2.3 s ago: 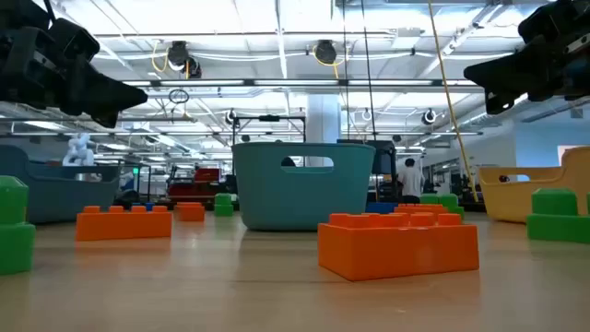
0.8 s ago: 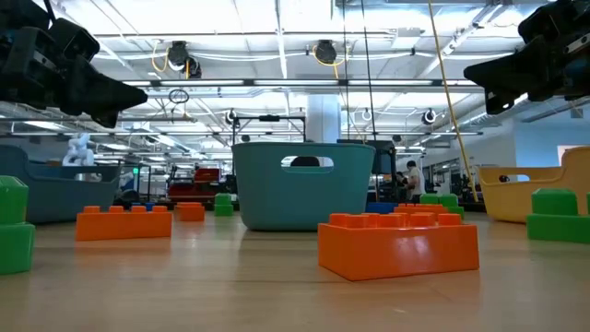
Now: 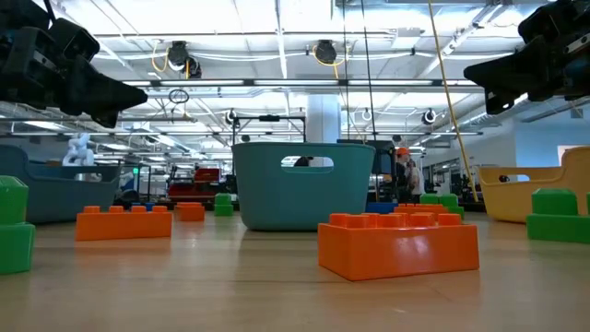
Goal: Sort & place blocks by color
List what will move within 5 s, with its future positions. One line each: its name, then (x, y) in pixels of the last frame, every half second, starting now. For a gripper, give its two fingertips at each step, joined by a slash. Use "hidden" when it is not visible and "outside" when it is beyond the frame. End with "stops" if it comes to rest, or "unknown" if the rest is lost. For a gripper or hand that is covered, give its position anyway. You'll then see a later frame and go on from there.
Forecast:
green block: (442, 207) (442, 207) (442, 207) (442, 207) (442, 207) (442, 207) (442, 207) (442, 207) (442, 207) (442, 207) (432, 177)
robot's left gripper: (145, 97)/(142, 95) (145, 97)/(142, 95) (145, 97)/(142, 95) (146, 97)/(143, 94) (148, 51)/(145, 47) (153, 29)/(151, 25) (186, 94)/(187, 94) (203, 128)/(209, 135) (204, 127)/(213, 133) (215, 120)/(225, 122) (217, 118)/(227, 118)
robot's right gripper: (470, 80)/(470, 80) (470, 80)/(470, 80) (470, 80)/(470, 80) (468, 55)/(468, 55) (460, 46)/(459, 47) (438, 10)/(437, 26) (408, 111)/(409, 110) (422, 163)/(416, 161) (441, 194)/(430, 190) (448, 215)/(438, 209) (443, 206)/(438, 203)

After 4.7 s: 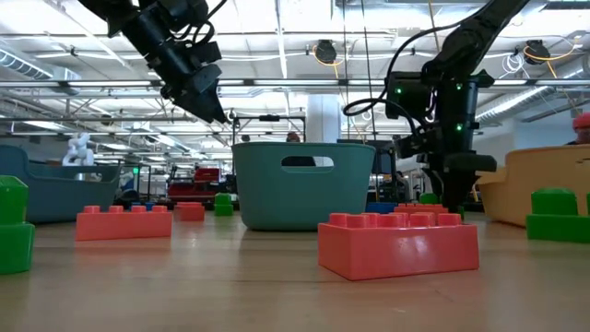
green block: (442, 207) (424, 151) (362, 100) (321, 92) (316, 114) hidden hidden hidden hidden hidden hidden
blue block: (382, 209) (382, 209) (382, 209) (382, 209) (382, 209) (382, 209) (382, 209) (382, 209) (380, 209) (414, 165) (488, 134)
robot's left gripper: (214, 120)/(226, 121) (218, 117)/(228, 117) (222, 114)/(232, 113) (222, 114)/(233, 112) (228, 108)/(239, 105) (229, 107)/(240, 104) (227, 109)/(239, 107) stops
robot's right gripper: (446, 214)/(441, 211) (423, 170)/(419, 168) (361, 102)/(360, 101) (323, 100)/(321, 101) (317, 120)/(315, 121) (316, 123)/(317, 123) (374, 178)/(391, 174) (379, 208)/(397, 204) (386, 213)/(391, 210) (409, 151)/(412, 151) (504, 128)/(508, 130)

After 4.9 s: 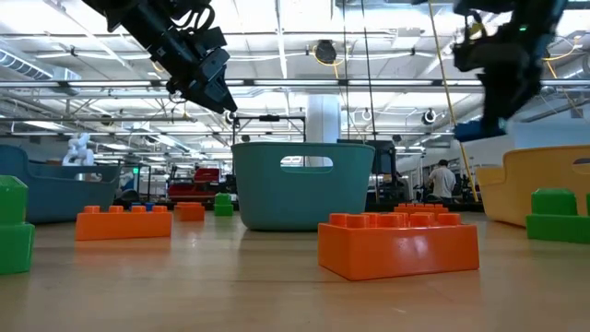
blue block: (479, 130) (512, 146) hidden hidden hidden hidden hidden hidden hidden hidden hidden
red-orange block: (189, 211) (189, 211) (189, 211) (189, 211) (189, 211) (189, 211) (190, 211) (192, 211) (175, 210) (169, 209) (169, 209)
robot's left gripper: (225, 111)/(237, 109) (226, 111)/(237, 108) (207, 131)/(214, 127) (194, 165)/(177, 173) (186, 178)/(162, 189) (195, 189)/(165, 191) (202, 199)/(175, 202) (197, 216)/(171, 220) (185, 173)/(184, 173) (166, 117)/(166, 117) (165, 171)/(161, 172)
robot's right gripper: (485, 127)/(490, 129) (516, 129)/(526, 133) (508, 142)/(518, 142) (393, 60)/(409, 67) (386, 53)/(401, 58) (393, 59)/(407, 63) (396, 60)/(411, 65) stops

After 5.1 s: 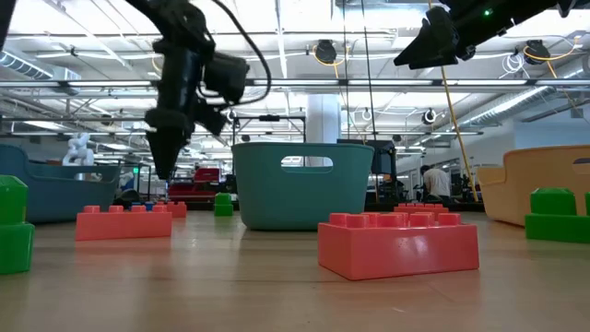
red-orange block: (169, 209) (169, 209) (178, 189) (125, 133) hidden hidden hidden hidden hidden hidden hidden
blue block: (143, 212) (143, 212) (143, 212) (143, 212) (143, 212) (143, 212) (143, 212) (143, 212) (143, 212) (199, 167) (269, 110)
robot's left gripper: (167, 180)/(163, 181) (174, 204)/(170, 207) (172, 200)/(170, 201) (136, 113)/(136, 112) (68, 135)/(64, 139) (116, 134)/(106, 135) (158, 160)/(130, 163) (169, 190)/(129, 198) (161, 205)/(120, 210) (163, 204)/(146, 209) (290, 82)/(287, 82)

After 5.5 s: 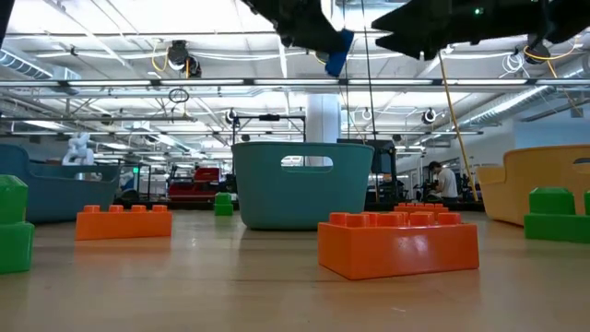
blue block: (338, 53) (357, 53) (358, 54) (364, 65) (408, 89) (460, 114) (516, 140) hidden hidden hidden hidden
green block: (223, 205) (223, 205) (223, 205) (223, 205) (223, 205) (223, 205) (223, 205) (223, 205) (223, 205) (218, 205) (192, 204)
robot's left gripper: (340, 53)/(343, 49) (355, 49)/(361, 46) (359, 47)/(363, 43) (339, 65)/(344, 64) (288, 74)/(298, 78) (252, 122)/(260, 126) (248, 140)/(255, 143) (242, 145)/(250, 147) (224, 171)/(234, 173) (212, 194)/(226, 198) (196, 171)/(203, 180)
robot's right gripper: (373, 24)/(378, 41) (359, 21)/(360, 38) (357, 36)/(358, 41) (368, 57)/(369, 59) (412, 72)/(413, 73) (457, 94)/(458, 99) (503, 122)/(506, 130) (476, 103)/(476, 117) (411, 79)/(414, 92) (407, 92)/(411, 102) (407, 92)/(411, 102)

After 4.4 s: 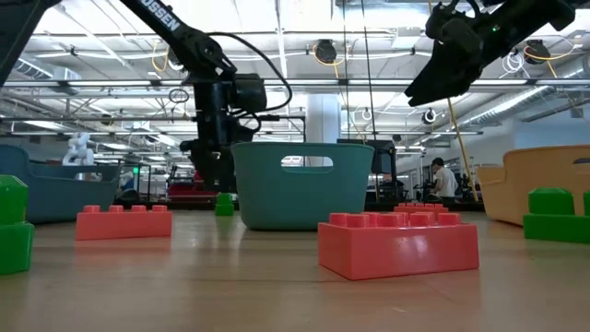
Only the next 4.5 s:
green block: (224, 205) (196, 204) (172, 205) (172, 205) (178, 205) (180, 204) (180, 202) (188, 195) (232, 166) (275, 136)
robot's left gripper: (212, 191)/(226, 195) (193, 181)/(199, 190) (190, 170)/(199, 178) (185, 173)/(163, 176) (175, 193)/(150, 195) (190, 193)/(165, 196) (187, 203)/(172, 205) (187, 184)/(180, 185) (257, 105)/(252, 107) (283, 75)/(275, 77)
robot's right gripper: (407, 92)/(411, 102) (407, 92)/(411, 102) (407, 92)/(411, 102) (410, 96)/(414, 105) (411, 95)/(414, 105) (411, 95)/(414, 105) (419, 104)/(420, 112) stops

